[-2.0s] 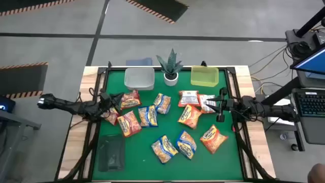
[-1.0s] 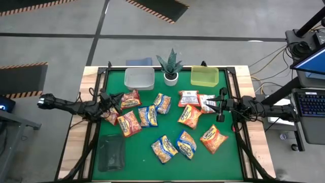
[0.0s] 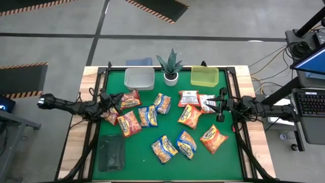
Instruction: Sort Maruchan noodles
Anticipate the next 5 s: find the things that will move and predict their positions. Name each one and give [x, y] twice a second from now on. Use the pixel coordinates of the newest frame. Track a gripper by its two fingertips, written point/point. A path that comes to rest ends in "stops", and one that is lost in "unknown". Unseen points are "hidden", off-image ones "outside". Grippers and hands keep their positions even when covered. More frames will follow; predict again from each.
robot's left gripper: [124, 93]/[124, 93] [124, 93]/[124, 93] [124, 93]/[124, 93] [125, 94]/[125, 94] [121, 88]/[121, 88] [124, 86]/[124, 86] [149, 92]/[149, 92] [168, 114]/[168, 114] [166, 103]/[166, 103] [162, 110]/[162, 110] [158, 109]/[158, 109]
robot's right gripper: [204, 106]/[204, 102] [204, 106]/[204, 102] [204, 106]/[204, 102] [204, 106]/[204, 102] [205, 98]/[206, 95] [204, 92]/[205, 92] [198, 96]/[198, 95] [193, 100]/[193, 99] [183, 101]/[187, 99] [176, 102]/[182, 99] [172, 103]/[178, 100]

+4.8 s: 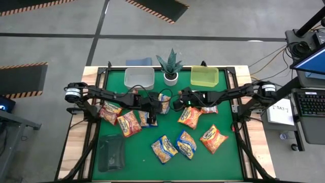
blue noodle packet: [162, 104] [162, 104] [160, 103] [160, 103] [159, 103] [159, 102] [155, 100] [146, 106] [133, 117] [124, 127] [119, 132]
orange noodle packet with white label: [189, 98] [189, 98] [188, 98] [187, 97] [185, 97] [184, 96] stops
robot's left gripper: [161, 110]/[161, 110] [156, 108]/[156, 108] [154, 108]/[154, 108] [155, 108]/[155, 108] [155, 108]/[155, 108] [155, 107]/[155, 107] [152, 104]/[152, 104] [135, 107]/[135, 107] [129, 106]/[129, 106] stops
robot's right gripper: [173, 102]/[179, 100] [169, 102]/[175, 99] [165, 102]/[170, 100] [162, 100]/[167, 98] [158, 102]/[162, 100] [160, 100]/[160, 100] [156, 101]/[156, 101] [147, 102]/[147, 102] [132, 117]/[132, 117] [122, 126]/[122, 126] [117, 131]/[117, 131]

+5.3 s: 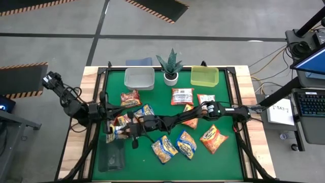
blue noodle packet: [116, 133] [114, 135] [114, 136] [111, 138] stops
robot's left gripper: [125, 108]/[125, 108] [125, 108]/[125, 108] [125, 108]/[125, 108] [125, 108]/[125, 108] [125, 108]/[125, 108] [125, 108]/[125, 108] [125, 108]/[125, 108] [125, 108]/[125, 108] [127, 110]/[127, 110] [128, 94]/[128, 94] [139, 95]/[139, 95]
robot's right gripper: [116, 131]/[116, 131] [112, 132]/[112, 132] [113, 134]/[113, 132] [114, 136]/[114, 133] [116, 135]/[115, 134] [116, 135]/[116, 133] [117, 132]/[117, 125] [137, 127]/[136, 121] [150, 128]/[149, 122] [169, 122]/[168, 117] [185, 112]/[186, 106]

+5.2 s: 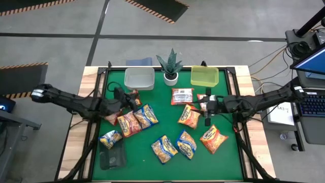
robot's left gripper: [138, 93]/[138, 93] [127, 98]/[127, 98] [123, 97]/[124, 97] [121, 98]/[127, 99] [121, 100]/[127, 100] [123, 101]/[125, 101] [124, 96]/[124, 96] [131, 96]/[131, 96] [126, 97]/[126, 97] [130, 97]/[130, 97] [127, 99]/[129, 99]

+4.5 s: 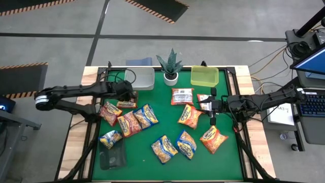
red noodle packet: [127, 100] [127, 100] [127, 100] [127, 100] [128, 100] [128, 100] [127, 100] [131, 78] [138, 77] [138, 77] [135, 79]
robot's left gripper: [130, 97]/[130, 97] [127, 99]/[129, 99] [119, 97]/[124, 97] [119, 98]/[126, 98] [120, 102]/[126, 101] [123, 101]/[124, 101] [123, 97]/[124, 97] [125, 76]/[126, 76] [130, 70]/[130, 70] [131, 71]/[131, 71] [130, 75]/[131, 75]

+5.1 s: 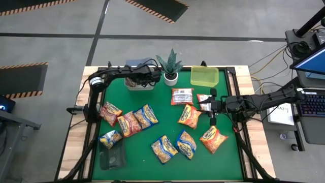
robot's left gripper: [130, 75]/[131, 75] [127, 74]/[131, 76] [139, 77]/[142, 80] [177, 119]/[177, 122] [181, 117]/[181, 117] [187, 120]/[187, 120] [184, 123]/[184, 123] [182, 121]/[182, 121] [182, 121]/[182, 121] [181, 120]/[181, 120] [177, 110]/[177, 110]
robot's right gripper: [196, 110]/[197, 104] [196, 110]/[197, 104] [196, 109]/[197, 104] [195, 116]/[196, 112] [203, 116]/[205, 114] [200, 112]/[203, 107] [195, 112]/[200, 106] [189, 115]/[192, 109] [188, 115]/[191, 111] [189, 114]/[190, 112] [188, 112]/[189, 111]

